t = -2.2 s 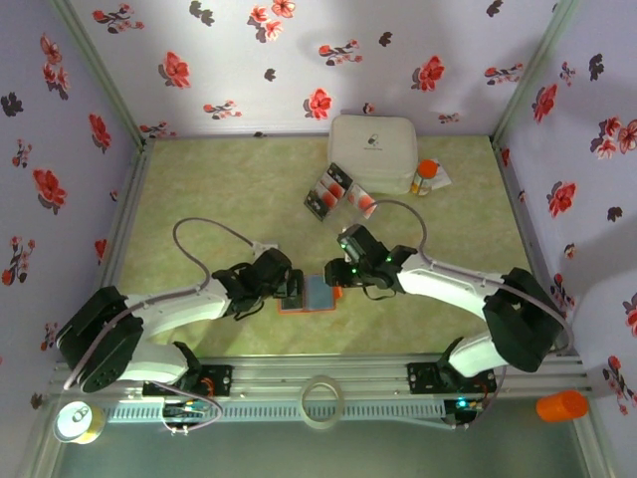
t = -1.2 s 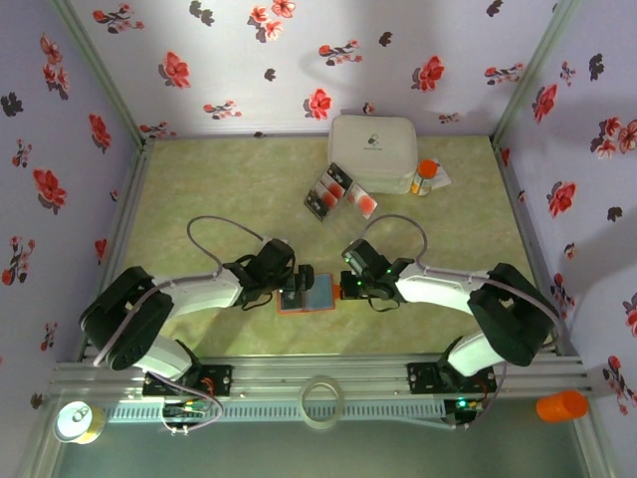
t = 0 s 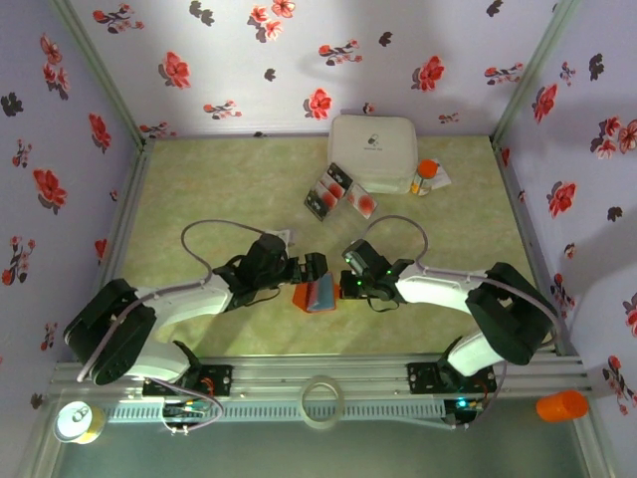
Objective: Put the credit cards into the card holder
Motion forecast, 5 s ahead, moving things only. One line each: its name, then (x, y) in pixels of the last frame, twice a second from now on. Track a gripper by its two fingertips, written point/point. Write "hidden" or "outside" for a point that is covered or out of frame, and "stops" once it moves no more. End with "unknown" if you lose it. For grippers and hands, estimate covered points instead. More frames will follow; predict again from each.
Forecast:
robot's left gripper: (299, 267)/(326, 263) (315, 273)/(341, 268) (315, 276)/(341, 270) (319, 284)/(347, 280) (328, 292)/(356, 288) (314, 270)/(342, 263) (266, 251)/(294, 240) (259, 271)/(290, 264) (277, 277)/(310, 278) (281, 283)/(314, 287) (280, 284)/(313, 292)
robot's right gripper: (345, 287)/(346, 287) (344, 287)/(345, 287) (352, 275)/(361, 277) (359, 277)/(368, 278) (364, 282)/(373, 283) (358, 282)/(363, 283) (309, 282)/(313, 282) (327, 296)/(328, 296) (330, 298)/(331, 298) (329, 297)/(330, 297) (342, 281)/(345, 281)

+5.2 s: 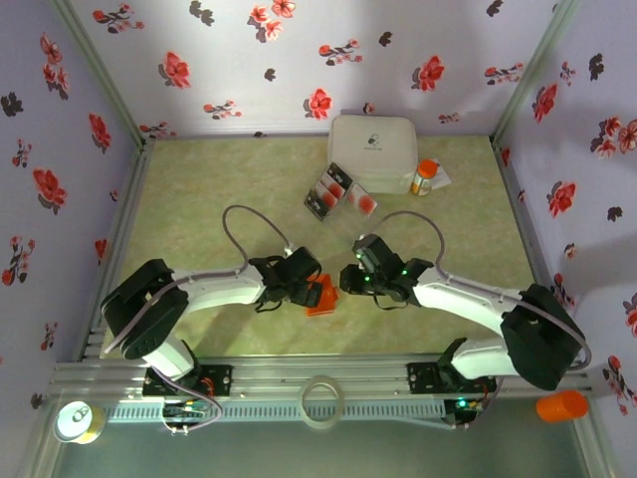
robot's right gripper: (344, 280)/(351, 281) (336, 283)/(346, 283) (336, 285)/(344, 285) (339, 285)/(343, 285) (338, 286)/(343, 286) (338, 287)/(339, 287) (327, 287)/(328, 287) stops

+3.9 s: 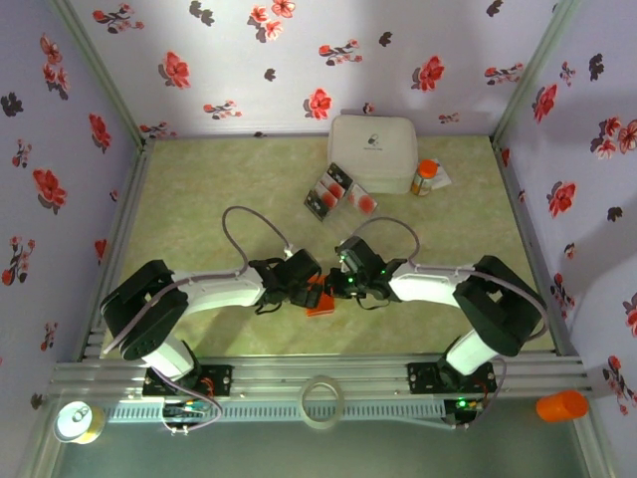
robot's left gripper: (279, 283)/(312, 293) (279, 283)/(312, 293) (279, 283)/(312, 293) (279, 283)/(312, 293) (279, 283)/(312, 293) (269, 268)/(304, 272) (222, 254)/(258, 249) (161, 226)/(199, 215) (162, 234)/(197, 226) (171, 221)/(206, 217) (174, 222)/(209, 219)
robot's right gripper: (326, 289)/(327, 289) (328, 291)/(329, 291) (327, 292)/(327, 292) (327, 294)/(328, 294) (327, 293)/(328, 293) (328, 296)/(346, 298) (374, 261)/(408, 268) (448, 227)/(484, 244) (454, 228)/(488, 239) (434, 221)/(468, 229) (431, 216)/(464, 223)

